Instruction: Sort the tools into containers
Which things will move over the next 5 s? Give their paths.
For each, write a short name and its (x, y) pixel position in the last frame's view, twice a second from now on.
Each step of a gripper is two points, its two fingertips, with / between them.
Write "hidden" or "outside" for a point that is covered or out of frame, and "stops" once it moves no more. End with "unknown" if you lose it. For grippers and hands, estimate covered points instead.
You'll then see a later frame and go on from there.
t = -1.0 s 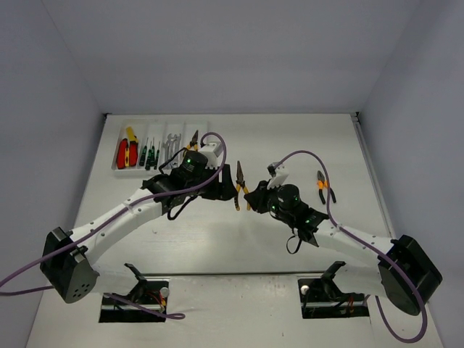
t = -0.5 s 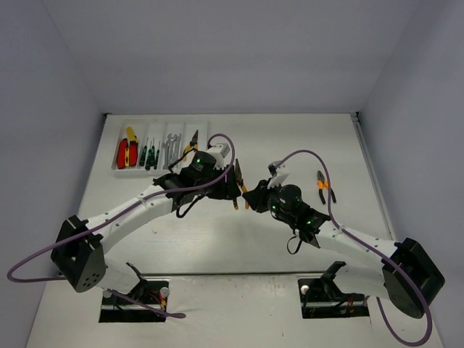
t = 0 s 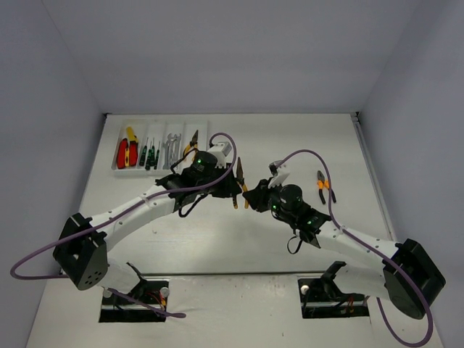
yellow-handled long-nose pliers: (240, 183) (231, 182) (212, 166) (192, 151) (192, 151) (197, 155) stops
orange and black combination pliers: (325, 186) (325, 186) (325, 186) (325, 186) (325, 186) hidden hidden hidden hidden (252, 172) (234, 177)
robot's left gripper: (238, 190)/(240, 191) (225, 187)/(227, 188) (193, 159)/(195, 159) (185, 154)/(186, 154) (192, 159)/(195, 159) (181, 137)/(191, 138) (173, 160)/(185, 162) (170, 177)/(182, 178) (176, 179)/(188, 181) (200, 180)/(211, 180) (214, 172)/(224, 172)
robot's right gripper: (245, 194)/(246, 194) (243, 194)/(259, 190) (267, 190)/(286, 188) (274, 191)/(294, 189) (282, 190)/(303, 191) (304, 191)/(324, 197) (318, 193)/(333, 200) (317, 194)/(323, 196) (301, 192)/(302, 192) (250, 183)/(251, 183) (229, 190)/(229, 190)

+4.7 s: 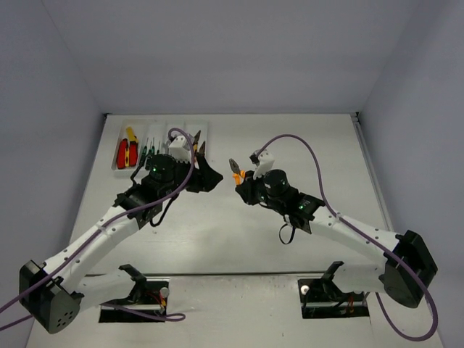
orange and black combination pliers: (240, 177) (229, 176) (226, 175) (225, 174) (207, 162) (194, 154) stops
robot's left gripper: (209, 174)/(219, 175) (215, 172)/(225, 173) (221, 172)/(228, 172) (225, 172)/(227, 172) (207, 158)/(208, 158) (194, 145)/(195, 145) (187, 147)/(197, 149) (149, 111)/(166, 113) (74, 172)/(106, 167) (80, 208)/(109, 200) (91, 213)/(118, 204)
robot's right gripper: (239, 188)/(240, 188) (226, 189)/(226, 189) (223, 189)/(224, 189) (222, 188)/(224, 187) (227, 196)/(246, 188) (248, 200)/(269, 193) (257, 199)/(278, 193) (274, 180)/(301, 177) (314, 170)/(345, 173) (331, 176)/(362, 182) (330, 177)/(361, 183)

